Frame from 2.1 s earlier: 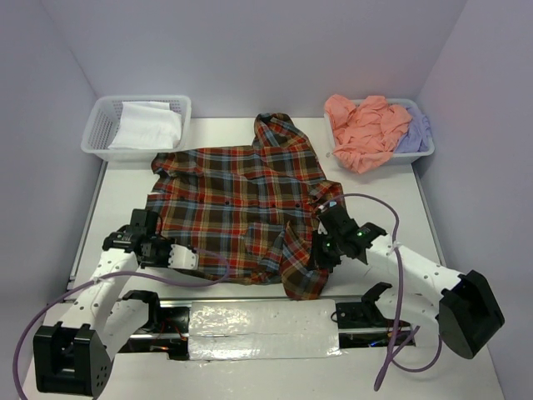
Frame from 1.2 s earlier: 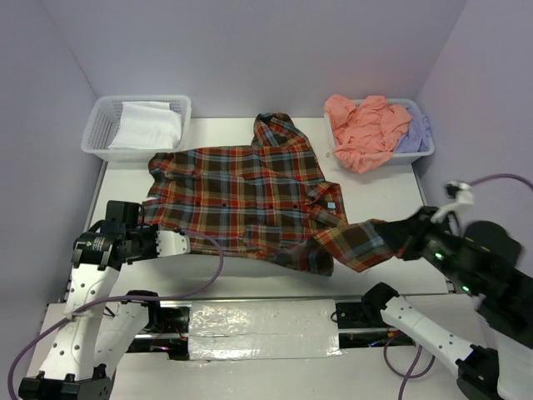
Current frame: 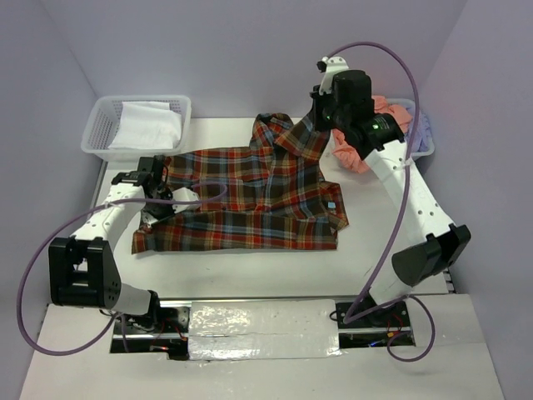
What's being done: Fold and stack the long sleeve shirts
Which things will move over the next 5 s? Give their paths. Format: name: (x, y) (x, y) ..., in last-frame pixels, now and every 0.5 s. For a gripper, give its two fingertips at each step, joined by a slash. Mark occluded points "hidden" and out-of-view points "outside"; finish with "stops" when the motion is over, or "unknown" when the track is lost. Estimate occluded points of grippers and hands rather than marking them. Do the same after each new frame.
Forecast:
plaid long sleeve shirt: (252, 193) (252, 192) (251, 192) (249, 193) (249, 193) (249, 194) (246, 203) (244, 212) stops
robot's left gripper: (158, 223)/(158, 223) (161, 217)/(161, 218) (155, 212)/(161, 222) (120, 186)/(143, 201) (132, 228)/(155, 238) (153, 237)/(154, 237) (145, 250)/(145, 250) (119, 225)/(140, 235) (190, 257)/(193, 266) (183, 248)/(188, 261) (201, 193)/(210, 212)
robot's right gripper: (310, 114)/(310, 114) (308, 109)/(308, 109) (302, 104)/(305, 103) (288, 103)/(313, 98) (318, 218)/(342, 223) (321, 234)/(325, 236) (336, 239)/(336, 239) (341, 212)/(345, 214) (283, 258)/(283, 258) (295, 250)/(297, 250) (304, 158)/(321, 158)

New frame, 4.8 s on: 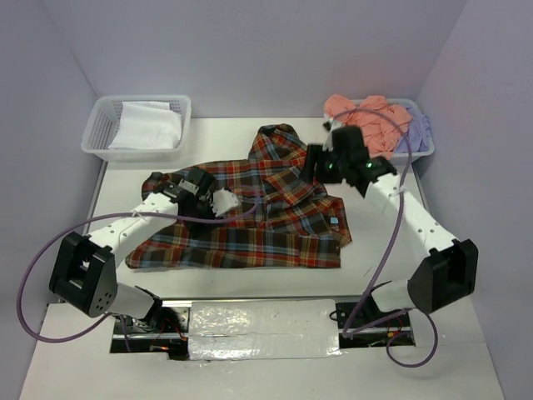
robot's left gripper: (193, 216)/(202, 234) (205, 194)/(211, 215) (224, 191)/(225, 213) (240, 192)/(238, 216) (255, 173)/(258, 200) (277, 178)/(282, 206) (270, 184)/(269, 210) (274, 184)/(274, 184) (274, 185)/(274, 185) (283, 209)/(283, 209) (277, 238)/(277, 238)
robot's right gripper: (299, 178)/(316, 178) (301, 178)/(317, 178) (305, 180)/(311, 180) (304, 182)/(306, 182) (296, 177)/(296, 177) (288, 174)/(288, 174) (286, 172)/(286, 172) (285, 175)/(285, 175) (293, 189)/(293, 189) (306, 202)/(306, 202) (300, 236)/(300, 236)

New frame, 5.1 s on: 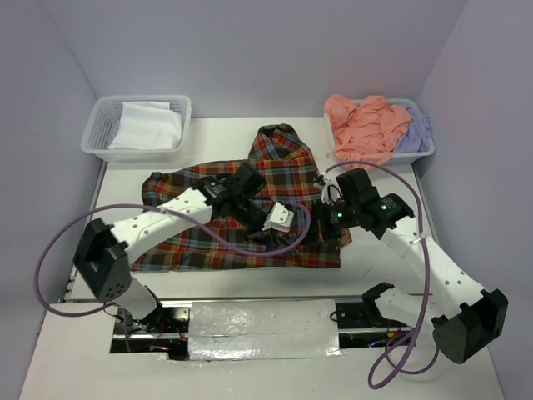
robot's left gripper: (277, 246)/(277, 246) (278, 238)/(278, 238) (267, 209)/(271, 219) (258, 201)/(268, 219) (202, 187)/(213, 202) (137, 213)/(156, 226) (159, 230)/(160, 232) (153, 225)/(153, 225) (151, 221)/(159, 225) (131, 197)/(151, 206) (165, 241)/(177, 255)
robot's right gripper: (301, 244)/(301, 244) (300, 235)/(300, 235) (313, 220)/(320, 223) (314, 226)/(327, 230) (309, 240)/(321, 244) (308, 245)/(316, 248) (311, 245)/(311, 245) (317, 244)/(317, 244) (313, 246)/(324, 250) (325, 228)/(325, 228) (255, 252)/(255, 252)

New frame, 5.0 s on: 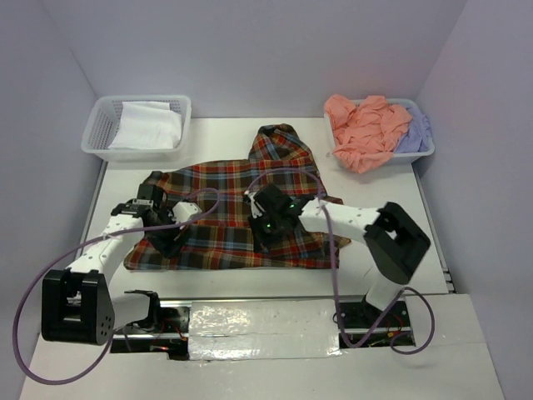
plaid long sleeve shirt: (244, 212) (245, 209) (245, 208) (245, 208) (245, 208) (242, 213) (242, 226) (242, 231) stops
robot's left gripper: (165, 240)/(177, 255) (158, 242)/(172, 258) (157, 239)/(172, 255) (129, 220)/(154, 233) (123, 249)/(147, 257) (141, 259)/(141, 259) (121, 271)/(140, 281) (126, 183)/(141, 190) (142, 182)/(161, 188) (148, 192)/(148, 192) (144, 198)/(147, 199)
robot's right gripper: (255, 250)/(255, 250) (269, 243)/(269, 243) (269, 237)/(270, 237) (316, 232)/(337, 237) (319, 247)/(335, 256) (327, 252)/(327, 252) (328, 265)/(342, 270) (316, 195)/(316, 195) (293, 162)/(312, 164) (310, 174)/(310, 174) (306, 177)/(316, 178)

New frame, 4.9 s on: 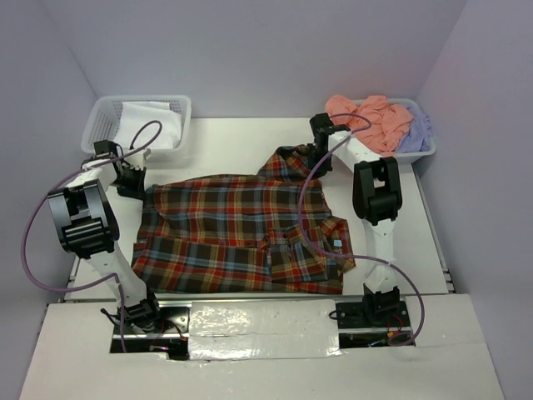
robot's left gripper: (145, 198)/(145, 198) (142, 200)/(153, 202) (136, 190)/(151, 194) (136, 189)/(151, 193) (136, 189)/(152, 193) (141, 188)/(156, 192) (153, 192)/(165, 195) (159, 196)/(159, 196) (158, 198)/(158, 198) (154, 197)/(161, 199) (149, 177)/(166, 183)
robot's right gripper: (313, 178)/(314, 178) (292, 148)/(308, 149) (283, 131)/(299, 141) (287, 148)/(302, 159) (287, 138)/(301, 150) (289, 144)/(296, 150) (283, 141)/(283, 141) (261, 152)/(261, 152) (269, 236)/(278, 225) (271, 165)/(286, 163) (259, 169)/(273, 169)

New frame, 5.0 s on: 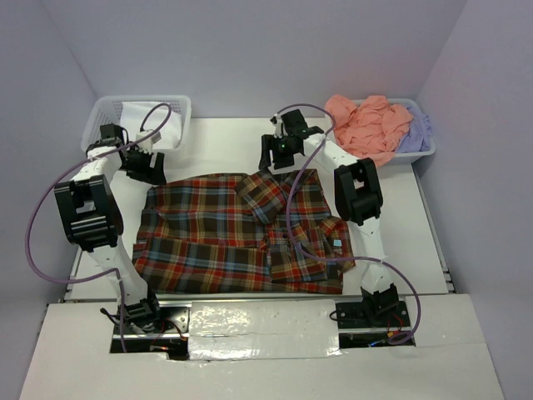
plaid long sleeve shirt: (241, 235) (241, 235) (241, 235) (241, 233) (242, 239) (242, 247) stops
robot's left gripper: (149, 177)/(166, 183) (163, 187)/(168, 188) (166, 188)/(166, 188) (163, 186)/(163, 186) (156, 200)/(156, 200) (157, 215)/(156, 241) (158, 201)/(159, 218) (156, 207)/(159, 227) (156, 223)/(156, 224) (154, 221)/(154, 221) (146, 216)/(146, 216)
robot's right gripper: (259, 168)/(273, 168) (258, 171)/(265, 171) (261, 173)/(261, 173) (285, 168)/(285, 168) (322, 181)/(322, 181) (335, 220)/(335, 220) (325, 237)/(325, 237) (323, 235)/(323, 235) (324, 232)/(324, 232) (324, 229)/(324, 229) (336, 216)/(336, 216)

